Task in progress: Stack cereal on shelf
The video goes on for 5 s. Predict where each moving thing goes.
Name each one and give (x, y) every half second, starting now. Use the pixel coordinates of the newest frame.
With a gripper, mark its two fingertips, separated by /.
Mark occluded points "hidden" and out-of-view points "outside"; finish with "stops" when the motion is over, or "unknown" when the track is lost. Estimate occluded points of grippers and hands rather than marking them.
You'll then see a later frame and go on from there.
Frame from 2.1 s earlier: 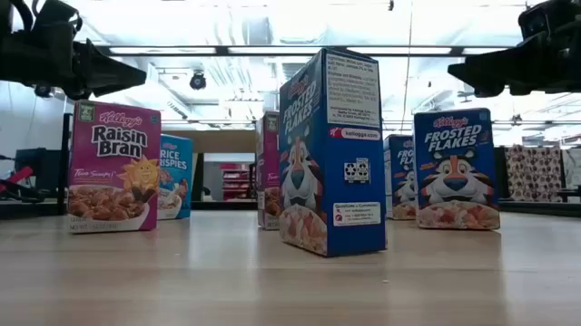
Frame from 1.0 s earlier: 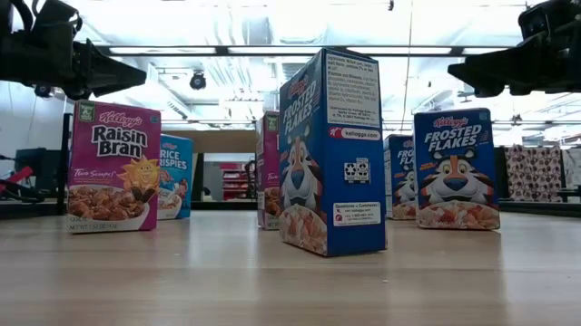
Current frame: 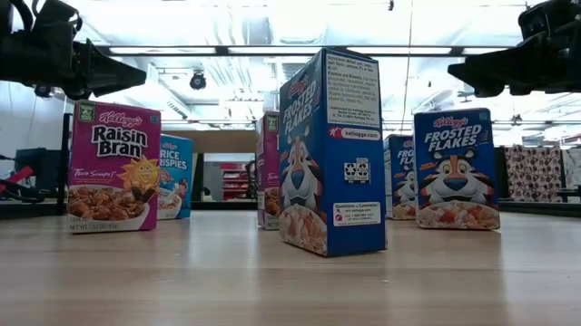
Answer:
robot's left gripper: (144, 80)/(144, 77) (144, 80)/(144, 77) (144, 80)/(144, 77) (144, 80)/(144, 77) (144, 80)/(144, 76) (133, 28)/(132, 16) (121, 11)/outside (118, 8)/outside (123, 13)/outside stops
robot's right gripper: (461, 81)/(444, 87) (461, 81)/(444, 87) (461, 81)/(444, 87) (459, 86)/(443, 84) (459, 77)/(443, 89) (452, 40)/(438, 54) (409, 40)/(403, 54) (383, 70)/(383, 82) (372, 98)/(371, 106) (360, 106)/(359, 112) (366, 111)/(363, 116)

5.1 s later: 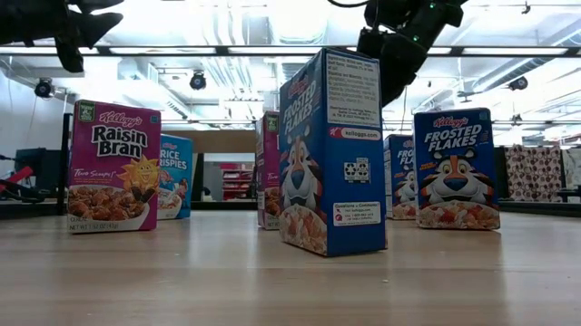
blue Frosted Flakes cereal box: (413, 177) (413, 177) (413, 177) (413, 177) (413, 177) (412, 176) (388, 138) (349, 75) (281, 54) (255, 79) (259, 99)
robot's right gripper: (365, 110)/(363, 116) (370, 111)/(367, 118) (410, 121)/(403, 128) (416, 134)/(408, 139) (411, 140)/(404, 143) (410, 160)/(405, 162) (401, 143)/(398, 146) (348, 54)/(348, 62) (286, 42)/(288, 48) (260, 67)/(264, 70) (258, 83)/(264, 87)

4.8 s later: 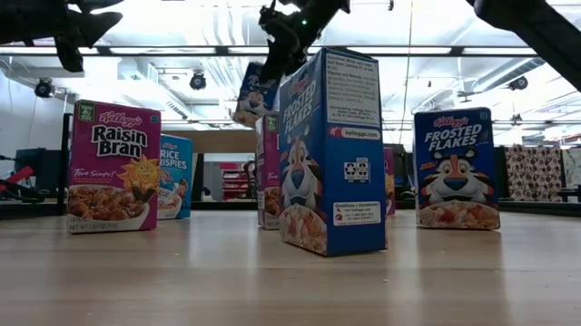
blue Frosted Flakes cereal box: (256, 95) (263, 105) (263, 105) (260, 106) (256, 106) (253, 107) (254, 108) stops
robot's right gripper: (260, 81)/(264, 85) (256, 76)/(263, 81) (277, 44)/(281, 50) (283, 92)/(283, 92) (269, 97)/(269, 97) (263, 102)/(263, 102) (246, 109)/(246, 109) (257, 116)/(257, 116) (251, 113)/(251, 113) (251, 116)/(251, 116) (244, 104)/(244, 104)

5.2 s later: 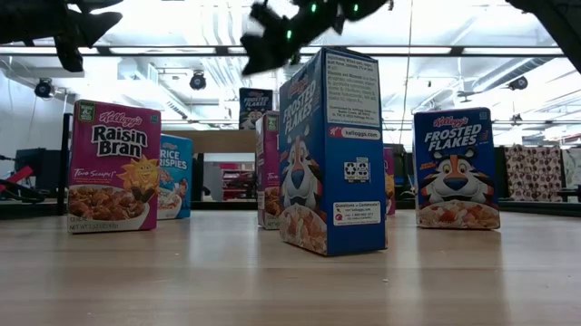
robot's right gripper: (245, 73)/(245, 73) (273, 82)/(273, 82) (273, 94)/(273, 94) (267, 91)/(267, 91) (271, 77)/(271, 77) (239, 79)/(239, 79) (231, 106)/(231, 106) (222, 111)/(222, 111) (226, 113)/(226, 113) stops

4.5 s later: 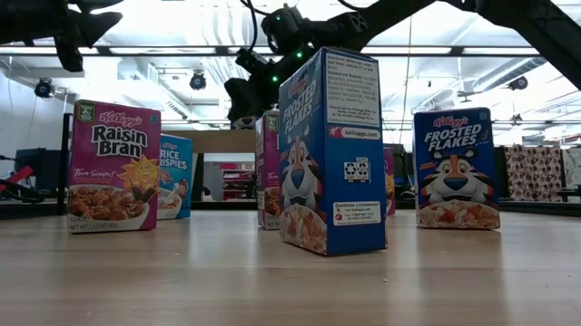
robot's left gripper: (122, 13)/outside (122, 13)/outside (122, 13)/outside (122, 13)/outside (122, 13)/outside (122, 13)/outside (122, 13)/outside (126, 7)/outside outside (186, 9)/(187, 0) (230, 44)/(231, 44)
robot's right gripper: (229, 116)/(229, 116) (230, 115)/(230, 115) (234, 116)/(234, 116) (236, 117)/(236, 117) (239, 123)/(239, 123) (243, 126)/(243, 126) (242, 124)/(242, 124) (259, 104)/(259, 104) (278, 90)/(278, 90) (303, 78)/(303, 78) (324, 43)/(324, 43)

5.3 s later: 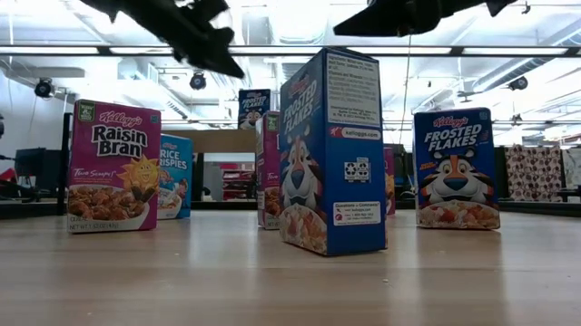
robot's left gripper: (245, 76)/(245, 76) (265, 102)/(265, 102) (262, 109)/(262, 109) (267, 111)/(267, 111) (267, 111)/(267, 111) (266, 111)/(266, 111) (267, 108)/(267, 108) (267, 107)/(267, 107) (267, 107)/(267, 107) (268, 96)/(268, 96) (238, 67)/(238, 67)
robot's right gripper: (335, 32)/(335, 32) (345, 33)/(345, 33) (350, 30)/(350, 30) stops

